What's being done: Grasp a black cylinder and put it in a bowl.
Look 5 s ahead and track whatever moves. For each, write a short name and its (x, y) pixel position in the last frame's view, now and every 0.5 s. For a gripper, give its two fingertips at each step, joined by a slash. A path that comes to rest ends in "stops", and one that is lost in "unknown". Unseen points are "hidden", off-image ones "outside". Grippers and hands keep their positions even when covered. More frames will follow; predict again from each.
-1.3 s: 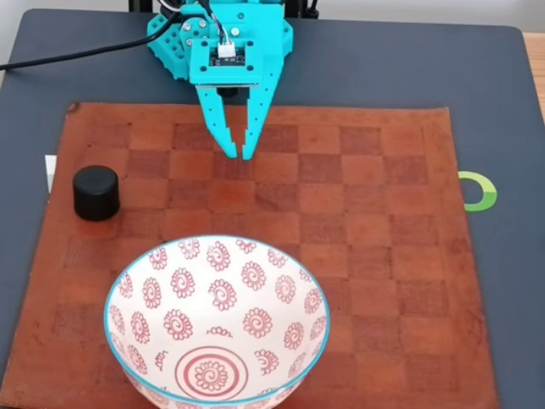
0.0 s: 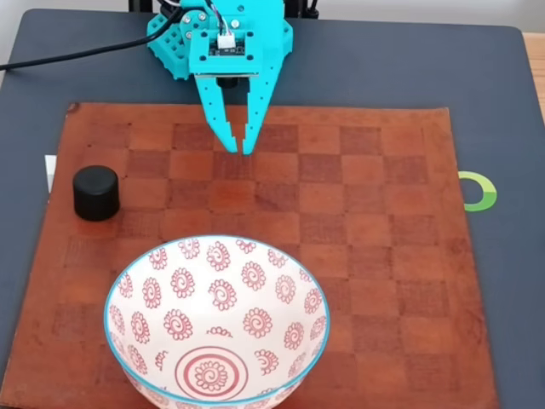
turquoise gripper: (234, 152)/(247, 153) (235, 135)/(248, 136) (235, 111)/(248, 112) (233, 83)/(246, 85) (216, 88)/(234, 89) (169, 124)/(203, 126) (112, 155)/(170, 158) (54, 187)/(136, 191) (60, 202)/(130, 206) (68, 204)/(121, 206) (72, 203)/(118, 205)

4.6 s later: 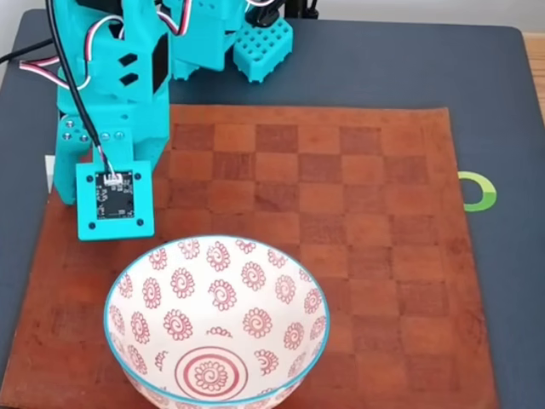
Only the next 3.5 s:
black cylinder: hidden hidden hidden hidden (116, 135) (182, 143) (193, 234) (205, 325)
turquoise gripper: (69, 204)/(119, 205) (73, 203)/(118, 205) (73, 190)/(119, 191) (71, 168)/(123, 168) (85, 149)/(142, 147) (149, 157)/(211, 149) (159, 226)/(229, 215) (170, 295)/(247, 281)

